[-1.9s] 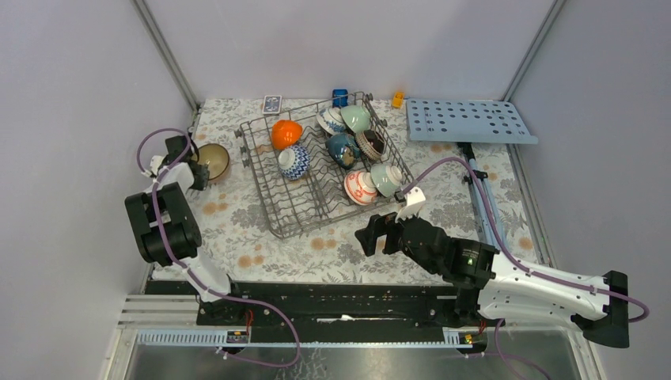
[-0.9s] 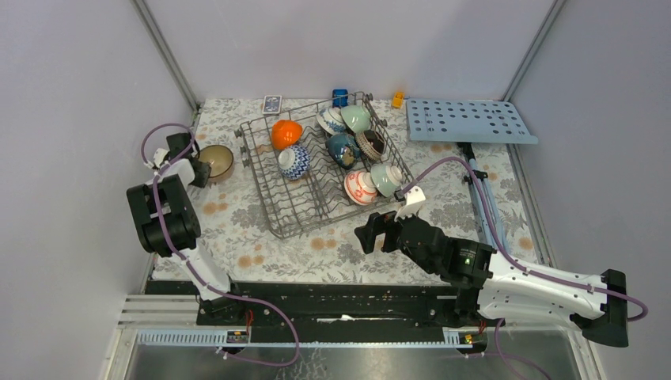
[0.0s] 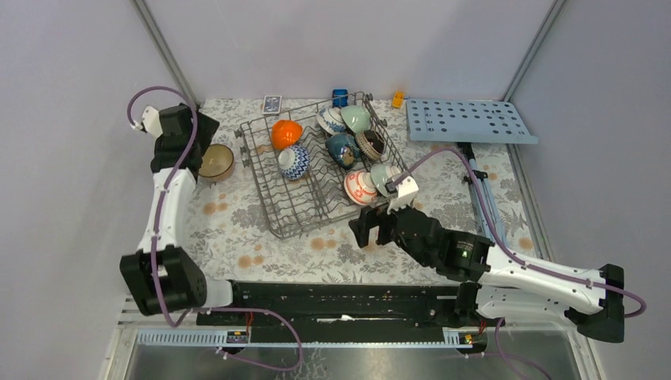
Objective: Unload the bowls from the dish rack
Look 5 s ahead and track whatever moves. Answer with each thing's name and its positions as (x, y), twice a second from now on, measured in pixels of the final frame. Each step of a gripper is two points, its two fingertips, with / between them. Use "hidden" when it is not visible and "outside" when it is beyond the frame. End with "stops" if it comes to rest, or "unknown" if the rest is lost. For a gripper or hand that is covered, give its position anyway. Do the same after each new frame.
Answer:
robot's left gripper: (197, 150)/(211, 123) (249, 140)/(278, 124) (241, 180)/(270, 167) (263, 204)/(290, 192) (275, 210)/(300, 201) (279, 212)/(304, 203) (292, 212)/(315, 203) (302, 207)/(324, 197) (320, 201)/(340, 191) (332, 198)/(349, 187) (338, 200)/(353, 190)
robot's right gripper: (350, 221)/(379, 209) (354, 148)/(386, 148) (394, 175)/(423, 180) (395, 175)/(420, 181) (410, 170)/(427, 178) (407, 179)/(417, 183) (408, 186)/(411, 188) (404, 193)/(407, 195) (401, 198)/(421, 207) (388, 187)/(406, 192) (375, 178)/(394, 183)

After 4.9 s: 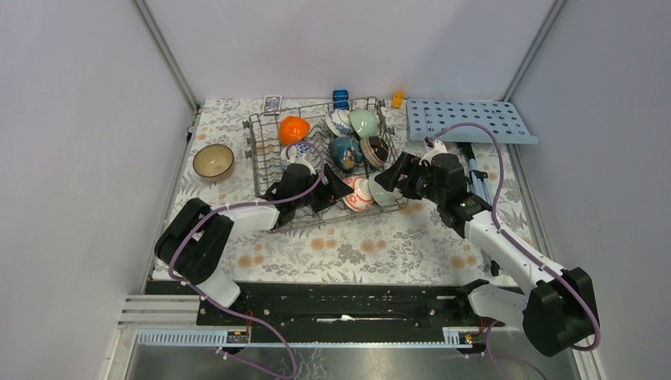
robot's left gripper: (337, 200)/(353, 190) (344, 196)/(354, 188) (347, 195)/(355, 189) (348, 195)/(355, 190) (348, 195)/(354, 190) (347, 196)/(352, 192) (347, 195)/(350, 192) (347, 194)/(350, 191) (351, 196)/(354, 194) (355, 194)/(356, 193) (356, 192)/(357, 192)
robot's right gripper: (376, 178)/(395, 183) (372, 173)/(387, 178) (368, 174)/(377, 178) (364, 179)/(373, 183) (358, 187)/(367, 189) stops

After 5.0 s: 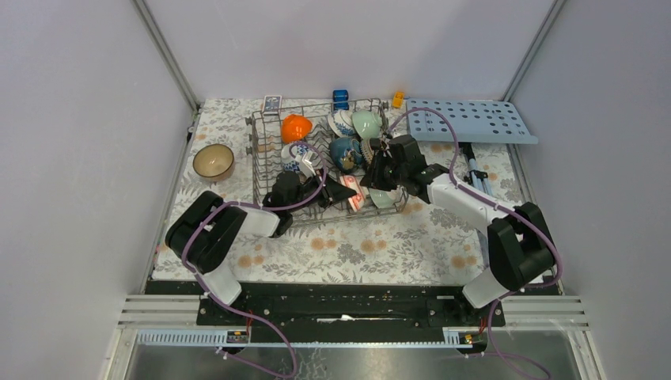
red and white patterned bowl: (351, 193) (352, 192) (353, 190) (350, 181) (346, 176) (338, 200) (344, 239) (347, 253) (347, 264) stops
robot's left gripper: (356, 192)/(357, 192) (358, 190)/(359, 190) (357, 187)/(357, 187) (355, 182)/(355, 182) (346, 174)/(346, 174) (333, 208)/(334, 209) (343, 263)/(343, 264) (336, 271)/(336, 272) (335, 278)/(334, 279) stops
robot's right gripper: (360, 183)/(365, 184) (356, 183)/(370, 185) (361, 175)/(381, 179) (364, 172)/(381, 175) (381, 173)/(398, 170) (388, 169)/(407, 164) (368, 189)/(388, 181) (366, 225)/(382, 216) (358, 242)/(371, 233) (357, 251)/(366, 245) (359, 256)/(365, 252)

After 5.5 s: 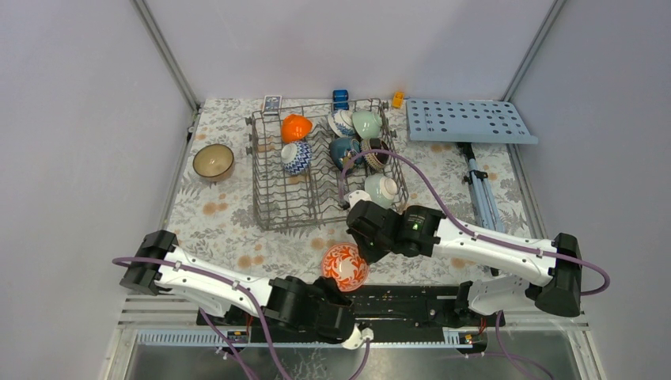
red and white patterned bowl: (344, 268) (348, 258) (367, 244) (368, 232) (357, 230) (355, 229) (354, 229) (353, 230) (351, 227) (287, 175) (238, 174)
robot's left gripper: (332, 281)/(332, 282) (347, 254)/(337, 284) (338, 202)/(360, 236) (335, 212)/(364, 210) (333, 219)/(345, 215) (333, 219)/(339, 218) (333, 225)/(341, 223) (336, 230)/(337, 229) (335, 229)/(336, 229) (280, 180)/(280, 180) (215, 183)/(215, 183)
robot's right gripper: (362, 254)/(362, 254) (367, 248)/(367, 248) (389, 235)/(389, 235) (388, 226)/(388, 226) (377, 225)/(377, 225) (374, 225)/(374, 225) (375, 226)/(375, 226) (373, 224)/(373, 224) (355, 222)/(378, 219) (367, 224)/(390, 218) (352, 241)/(371, 230)

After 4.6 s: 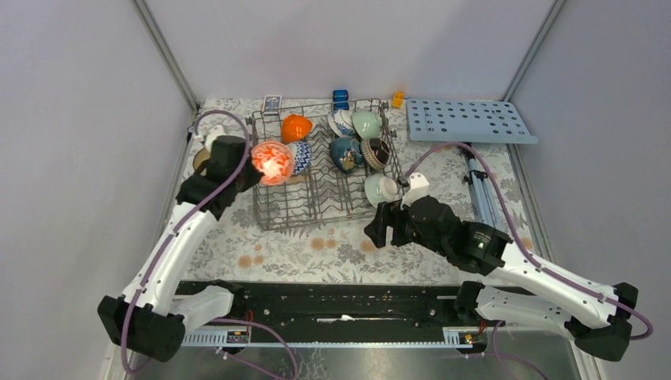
red and white patterned bowl: (272, 163) (230, 177) (217, 190) (215, 195) (214, 197) (212, 199) (211, 200) hidden (210, 200) stops
robot's left gripper: (258, 173)/(258, 173) (209, 190)/(209, 190) (211, 211)/(211, 211) (209, 214)/(209, 214) (207, 217)/(207, 217) (203, 224)/(206, 210) (198, 203)/(210, 175) (281, 164)/(313, 162) (278, 183)/(309, 190) (299, 191)/(328, 198) (334, 201)/(360, 198)
robot's right gripper: (365, 229)/(388, 222) (350, 245)/(369, 234) (353, 251)/(370, 239) (357, 252)/(374, 241) (359, 252)/(377, 241) (361, 252)/(379, 241) (362, 239)/(386, 228) (377, 160)/(412, 156) (441, 178)/(473, 186) (413, 194)/(443, 195) (381, 194)/(405, 194)

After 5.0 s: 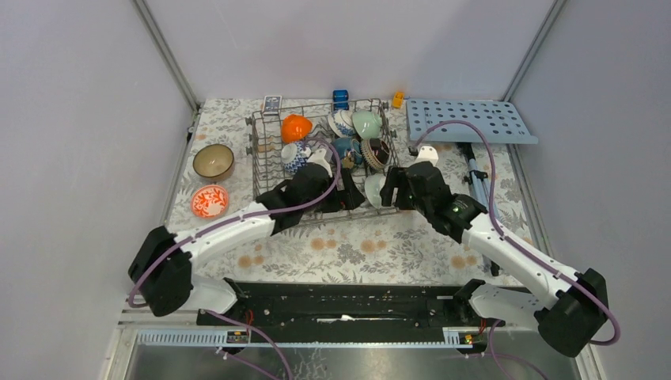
robot's left gripper: (339, 201)/(363, 198) (352, 194)/(367, 185) (355, 195)/(367, 188) (366, 191)/(374, 185) (371, 189)/(377, 185) (374, 190)/(378, 187) (379, 190)/(383, 188) (381, 189)/(383, 188) (382, 188)/(386, 186) (385, 187)/(388, 185) (388, 182)/(390, 181)
robot's right gripper: (382, 192)/(405, 192) (397, 181)/(414, 187) (398, 179)/(413, 185) (396, 179)/(411, 186) (394, 180)/(406, 185) stops

